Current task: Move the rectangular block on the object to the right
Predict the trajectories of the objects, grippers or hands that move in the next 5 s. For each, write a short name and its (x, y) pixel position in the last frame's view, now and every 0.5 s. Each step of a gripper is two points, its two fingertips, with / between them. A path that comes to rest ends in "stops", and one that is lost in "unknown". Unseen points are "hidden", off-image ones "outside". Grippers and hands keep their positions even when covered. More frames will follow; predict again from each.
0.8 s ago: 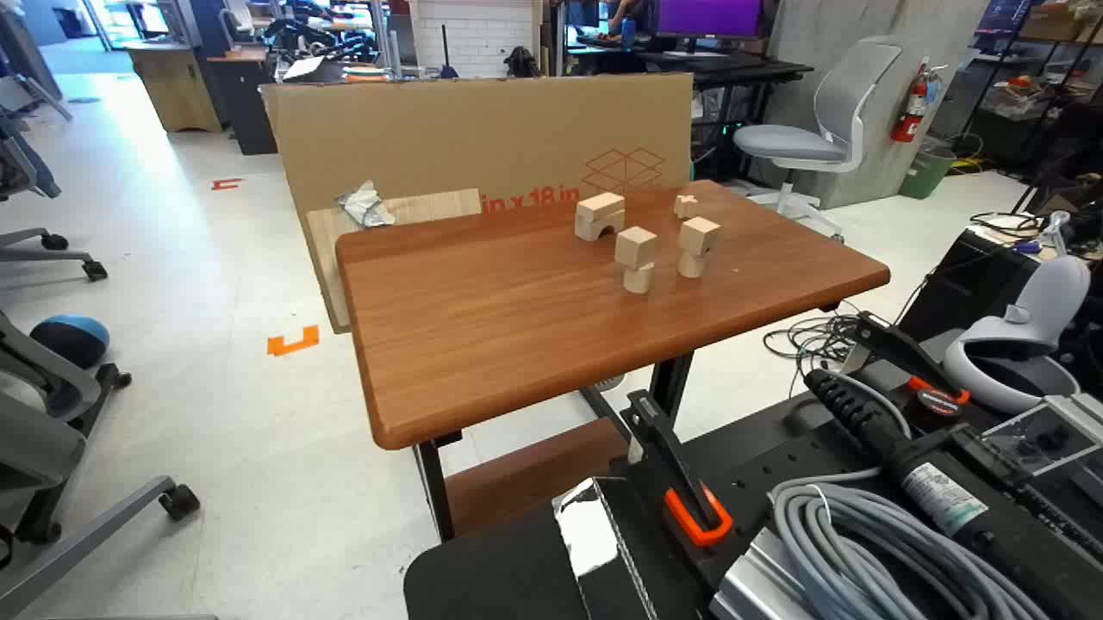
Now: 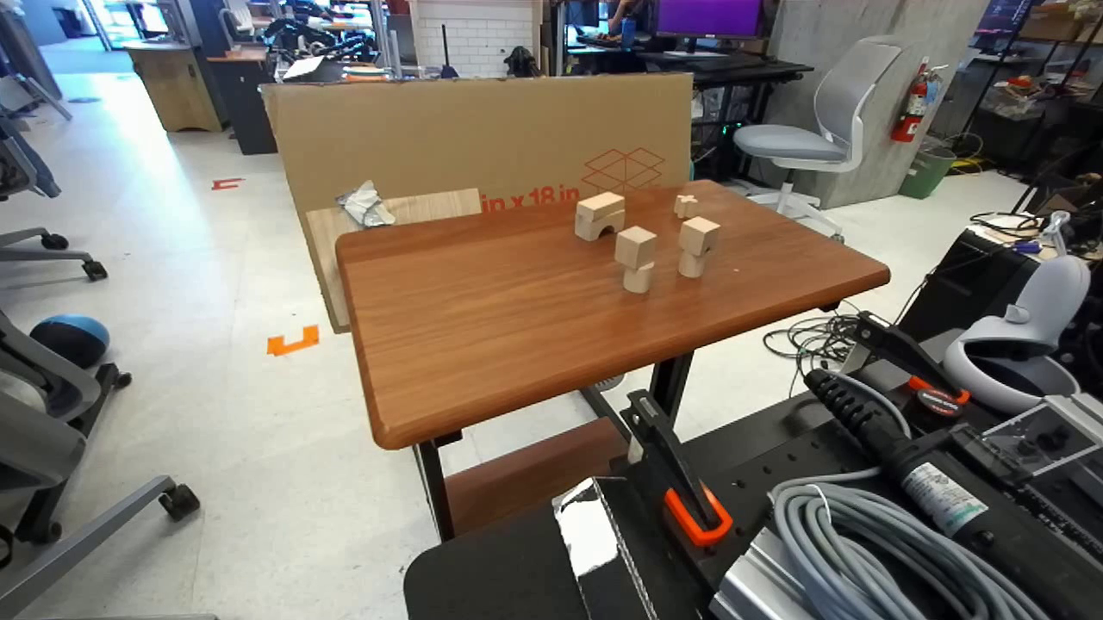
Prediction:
rectangular wooden block: (600, 205) (600, 205) (600, 205) (600, 205) (600, 205) (600, 205) (600, 205) (600, 205) (601, 205) (603, 203) (622, 183)
gripper: outside (874, 3)/outside (753, 87)/(688, 75) (696, 145)/(637, 144) (678, 168)/(626, 178) (658, 185)/(609, 201) (642, 189)/(594, 208) (638, 186)/(591, 206) (631, 195)/(585, 214) (623, 200)/(591, 214) (639, 183)/(606, 195)

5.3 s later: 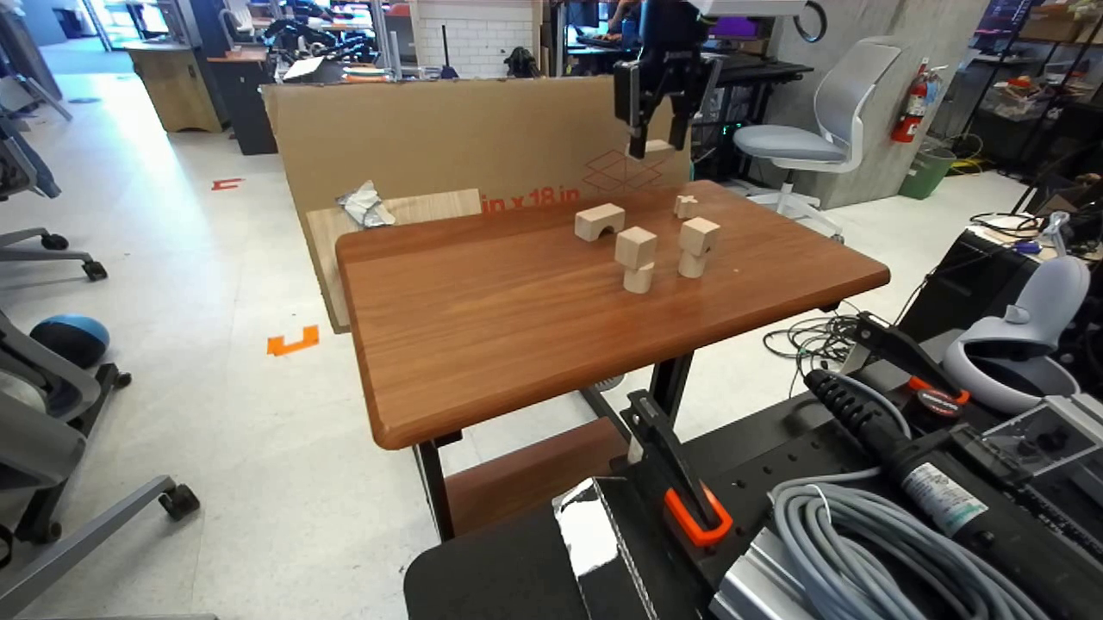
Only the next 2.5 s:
rectangular wooden block: (651, 152) (673, 150) (687, 159) (689, 181) (692, 189) (692, 189)
gripper: (674, 150)/(639, 157) (701, 139)/(664, 141) (709, 164)/(672, 166) (709, 184)/(671, 187) (714, 195)/(676, 197) (722, 185)/(666, 188)

